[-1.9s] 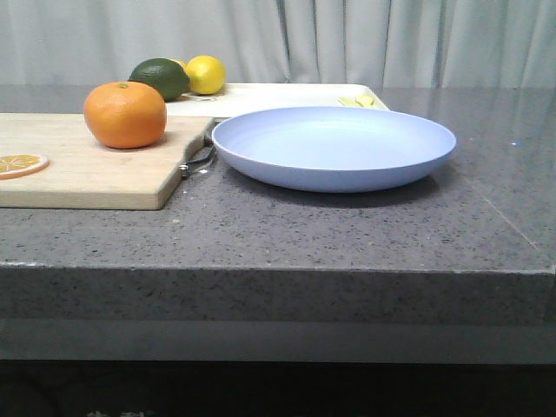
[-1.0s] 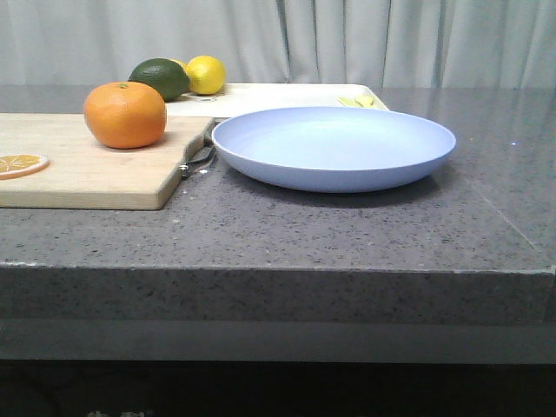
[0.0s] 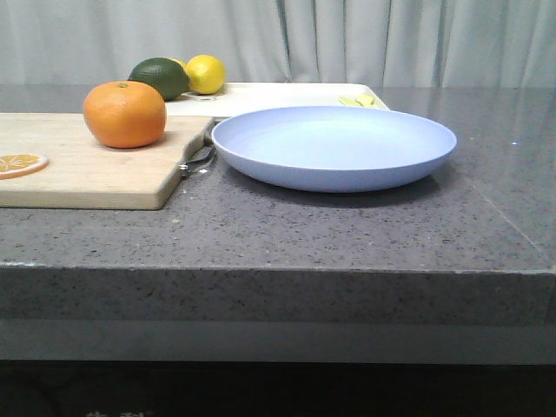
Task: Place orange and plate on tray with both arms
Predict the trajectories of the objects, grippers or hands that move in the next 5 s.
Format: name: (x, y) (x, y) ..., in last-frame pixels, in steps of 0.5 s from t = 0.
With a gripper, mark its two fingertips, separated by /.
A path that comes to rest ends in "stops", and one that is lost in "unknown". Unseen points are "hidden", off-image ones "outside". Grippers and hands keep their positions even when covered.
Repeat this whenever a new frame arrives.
orange: (125, 115) (125, 115) (125, 115) (125, 115) (125, 115) (125, 115) (125, 115) (125, 115) (125, 115) (155, 46) (287, 90)
robot's left gripper: outside outside outside outside outside outside (111, 57)/(168, 56) (120, 101)/(174, 102) (120, 124)/(170, 127) (144, 53)/(192, 52) (296, 98)/(348, 98)

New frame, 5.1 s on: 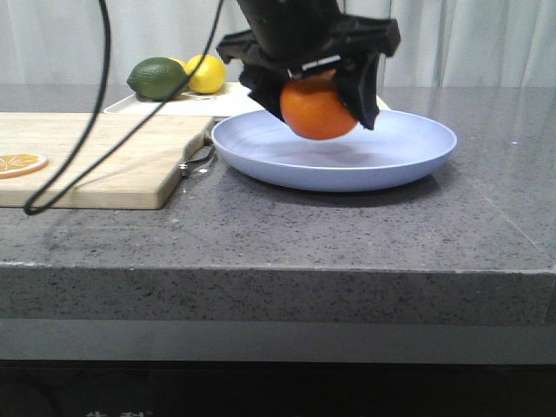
orange: (320, 105) (323, 120) (324, 125) (324, 125) (324, 125) (324, 125) (324, 125) (324, 125) (324, 125) (324, 125) (306, 113)
light blue plate: (334, 149) (334, 149) (334, 149) (334, 149) (334, 149) (334, 149) (334, 149) (334, 149) (334, 149) (334, 149) (321, 135)
robot's left gripper: (312, 111)/(363, 112) (315, 124)/(369, 127) (309, 106)/(372, 110) (309, 45)/(349, 46) (301, 57)/(302, 57) outside outside outside outside outside outside
robot's right gripper: outside outside outside outside outside outside outside outside outside (410, 96)/(463, 109) (415, 132)/(439, 138)

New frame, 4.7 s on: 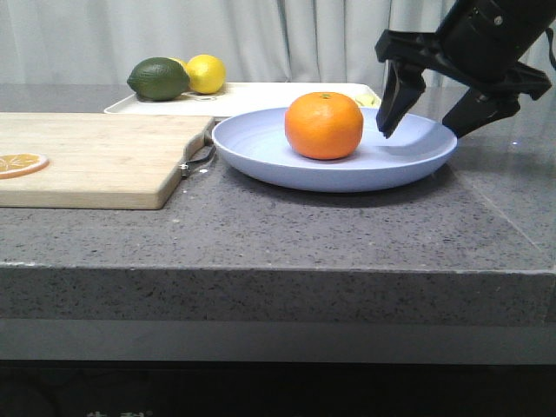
orange: (324, 125) (296, 106) (268, 87) (233, 64) (201, 47) (214, 71) (214, 74) (214, 83) stops
light blue plate: (334, 149) (313, 127) (292, 106) (267, 80) (245, 61) (256, 83) (256, 85) (256, 93) stops
robot's right gripper: (403, 114)/(454, 126) (418, 131)/(430, 134) (407, 109)/(413, 111) (361, 36)/(366, 39) (327, 66)/(331, 70) (334, 83)/(337, 86) (335, 85)/(338, 88) (329, 77)/(342, 91) (352, 14)/(376, 35) outside outside

